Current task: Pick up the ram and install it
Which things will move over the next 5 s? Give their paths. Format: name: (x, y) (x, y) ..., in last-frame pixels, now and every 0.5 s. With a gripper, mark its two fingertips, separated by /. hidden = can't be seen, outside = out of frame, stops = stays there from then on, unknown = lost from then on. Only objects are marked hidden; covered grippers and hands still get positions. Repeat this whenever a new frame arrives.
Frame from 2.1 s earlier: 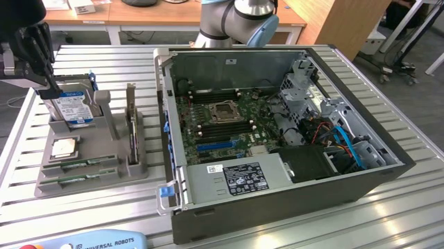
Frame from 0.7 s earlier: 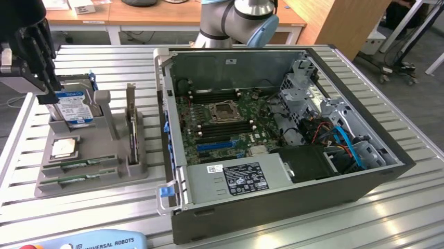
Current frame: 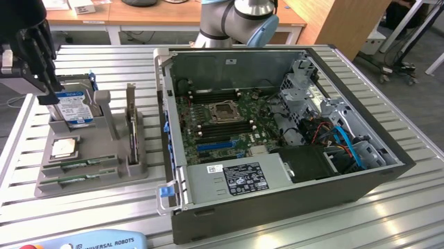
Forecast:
gripper: (54, 91)/(51, 102) (56, 94)/(53, 105) (58, 97)/(55, 109) (59, 100)/(56, 112) (61, 103)/(58, 114) (62, 105)/(59, 116) (63, 107)/(60, 119) (65, 110)/(62, 122) (66, 113)/(63, 124) (67, 115)/(64, 126) (68, 117)/(65, 128)

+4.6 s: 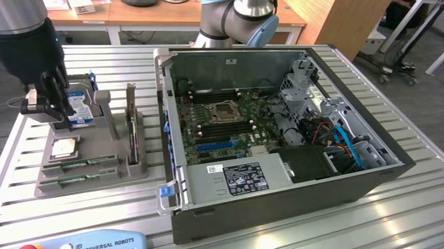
gripper: (67, 115)/(65, 126) (68, 117)/(66, 128) (69, 119)/(67, 130) (70, 121)/(68, 132) (71, 123)/(69, 134) (72, 124)/(70, 135) (73, 126)/(70, 137) stops

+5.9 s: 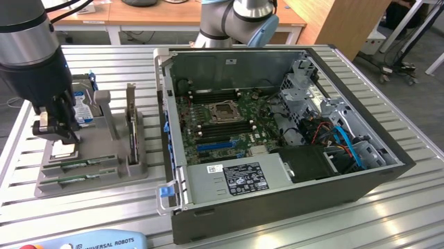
gripper: (73, 131)/(71, 142) (73, 133)/(71, 144) (73, 134)/(70, 145) (72, 135)/(70, 147) (72, 137)/(70, 148) (72, 138)/(70, 149) (72, 139)/(70, 151) (73, 142)/(71, 153) stops

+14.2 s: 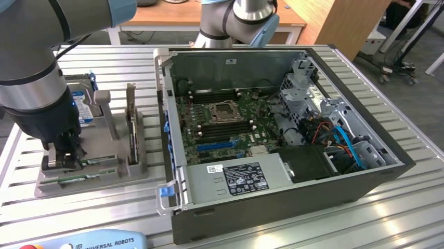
gripper: (78, 157)/(77, 169) (79, 157)/(77, 169) (80, 159)/(78, 170) (80, 160)/(79, 172) (81, 161)/(79, 173) (81, 162)/(79, 173) (81, 163)/(79, 174) (81, 164)/(79, 176) (82, 165)/(80, 176) stops

